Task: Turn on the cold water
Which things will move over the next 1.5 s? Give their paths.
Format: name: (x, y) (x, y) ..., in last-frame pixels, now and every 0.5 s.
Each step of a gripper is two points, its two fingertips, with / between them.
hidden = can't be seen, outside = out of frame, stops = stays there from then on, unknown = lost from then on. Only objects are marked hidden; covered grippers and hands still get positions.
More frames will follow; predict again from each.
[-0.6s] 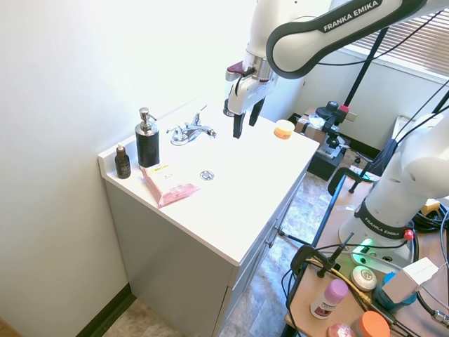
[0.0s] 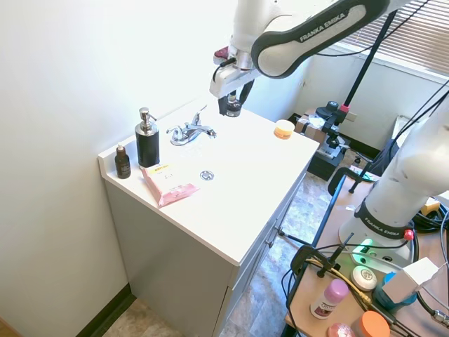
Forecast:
robot gripper: (223, 114)/(241, 105) (205, 107)/(224, 96) (201, 107)/(220, 97) (204, 112)/(224, 102)

